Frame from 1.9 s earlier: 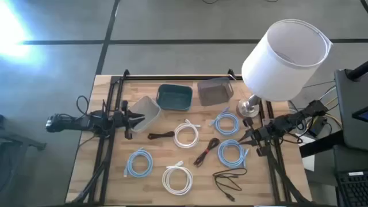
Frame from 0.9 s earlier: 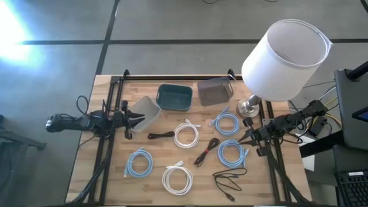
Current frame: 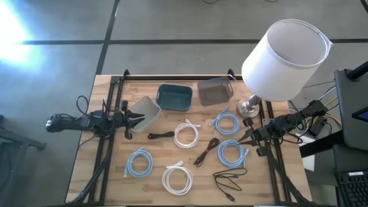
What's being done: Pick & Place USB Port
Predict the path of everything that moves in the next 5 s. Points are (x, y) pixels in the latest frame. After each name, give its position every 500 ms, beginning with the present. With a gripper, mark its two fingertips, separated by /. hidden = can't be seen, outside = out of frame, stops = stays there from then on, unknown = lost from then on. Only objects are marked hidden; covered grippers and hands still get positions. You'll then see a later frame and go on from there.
robot's left gripper: (145, 116)/(145, 119) (145, 116)/(145, 119) (145, 116)/(145, 119) (145, 116)/(145, 119) (145, 116)/(145, 119) (145, 116)/(145, 118) (145, 118)/(145, 121) (148, 121)/(147, 127) (152, 135)/(150, 141) (145, 146)/(143, 152) (145, 150)/(143, 156)
robot's right gripper: (238, 144)/(238, 143) (238, 144)/(238, 143) (238, 144)/(238, 143) (238, 144)/(238, 143) (238, 144)/(238, 143) (238, 144)/(238, 143) (242, 140)/(241, 139) (246, 126)/(246, 125) (242, 107)/(242, 104) (222, 122)/(224, 115) (211, 129)/(213, 122)

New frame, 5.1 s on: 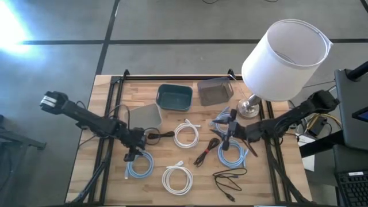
coiled blue cable: (139, 163) (142, 146) (144, 130) (146, 116) (145, 118) stops
coiled blue cable: (225, 122) (225, 122) (225, 122) (225, 122) (225, 122) (225, 122) (225, 122) (225, 122) (224, 123) (215, 122) (204, 120)
robot's left gripper: (145, 150)/(144, 155) (148, 152)/(148, 153) (147, 118)/(147, 119) (139, 104)/(140, 105) (140, 109)/(141, 112) (140, 105)/(143, 111) (151, 104)/(154, 110) (155, 103)/(158, 109) (156, 103)/(159, 109) (162, 110)/(165, 116) (166, 114)/(168, 120)
robot's right gripper: (210, 129)/(212, 122) (209, 128)/(211, 121) (209, 128)/(211, 121) (209, 128)/(211, 121) (209, 128)/(211, 121) (210, 130)/(212, 124) (220, 130)/(223, 125) (220, 134)/(224, 129) (218, 134)/(221, 131) (212, 132)/(212, 132) (199, 124)/(199, 124)

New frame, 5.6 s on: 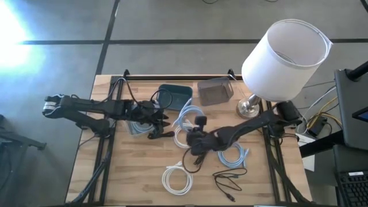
coiled blue cable: (190, 117) (183, 118) (183, 119) (183, 118) (183, 118) (182, 117) (183, 117) (181, 117) (176, 115) (156, 120) (145, 121)
robot's left gripper: (169, 118)/(171, 123) (169, 116)/(171, 122) (173, 116)/(175, 122) (175, 118)/(175, 120) (174, 118)/(175, 119) (170, 113)/(170, 114) (170, 112)/(170, 113) (174, 113)/(175, 114) (167, 112)/(168, 113) (139, 114)/(139, 116) (136, 120)/(137, 121)
robot's right gripper: (188, 131)/(188, 131) (180, 132)/(180, 132) (180, 131)/(180, 131) (179, 132)/(179, 131) (180, 135)/(180, 131) (184, 135)/(185, 130) (182, 140)/(183, 133) (180, 137)/(181, 129) (182, 136)/(183, 128) (203, 133)/(205, 126) (203, 133)/(205, 125)

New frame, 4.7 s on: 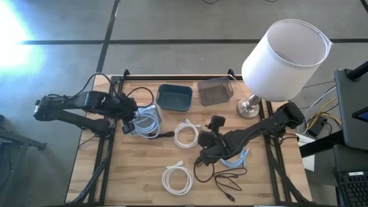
coiled blue cable: (144, 120) (144, 119) (144, 118) (144, 118) (144, 117) (144, 117) (143, 117) (143, 116) (143, 115) stops
coiled blue cable: (146, 122) (145, 120) (144, 117) (144, 116) (144, 116) (144, 116) (143, 115) (142, 112) (141, 109) stops
clear plastic bin: (144, 120) (144, 118) (144, 117) (144, 116) (144, 116) (144, 116) (143, 116) (143, 115) (143, 114) stops
robot's left gripper: (136, 115)/(137, 117) (136, 122)/(136, 123) (137, 112)/(137, 114) (133, 99)/(136, 105) (143, 118)/(144, 123) (142, 121)/(143, 127) (142, 123)/(142, 128) (142, 125)/(141, 126) (141, 119)/(142, 120) (140, 115)/(140, 120) (141, 110)/(142, 116)

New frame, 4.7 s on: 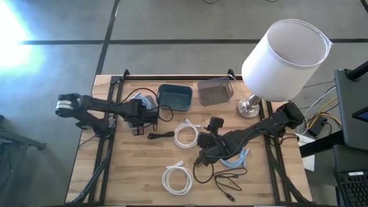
robot's left gripper: (140, 114)/(141, 119) (142, 109)/(142, 116) (140, 110)/(140, 117) (137, 104)/(138, 112) (142, 106)/(143, 113) (145, 106)/(146, 113) (159, 115)/(159, 123) (166, 118)/(166, 125) (165, 119)/(165, 126) (165, 119)/(165, 126) (172, 117)/(173, 125)
robot's right gripper: (202, 135)/(204, 128) (202, 135)/(205, 128) (203, 138)/(205, 130) (201, 138)/(203, 131) (178, 140)/(180, 132) (160, 129)/(162, 123) (191, 129)/(193, 125) (219, 148)/(221, 143) (235, 148)/(237, 142) (236, 150)/(238, 145) (235, 149)/(237, 146)

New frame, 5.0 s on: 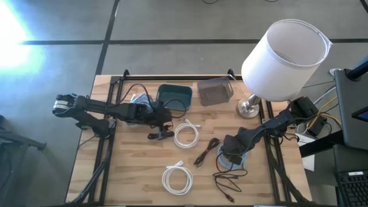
coiled blue cable: (232, 156) (221, 152) (207, 143) (202, 141) (200, 140) (200, 140) (199, 139) (189, 130) (157, 115) (142, 109) (142, 110)
robot's left gripper: (172, 117)/(173, 125) (185, 124)/(185, 132) (196, 126)/(197, 133) (197, 122)/(198, 129) (197, 125)/(198, 132) (196, 127)/(197, 130) (194, 127)/(195, 129) (183, 118)/(184, 120) (146, 109)/(147, 111) (134, 105)/(135, 106) (132, 100)/(133, 102)
robot's right gripper: (235, 149)/(237, 146) (229, 143)/(229, 142) (209, 129)/(209, 128) (207, 129)/(207, 129) (204, 129)/(204, 128) (203, 129)/(204, 128) (202, 130)/(204, 127) (206, 134)/(208, 129) (208, 146)/(208, 142) stops

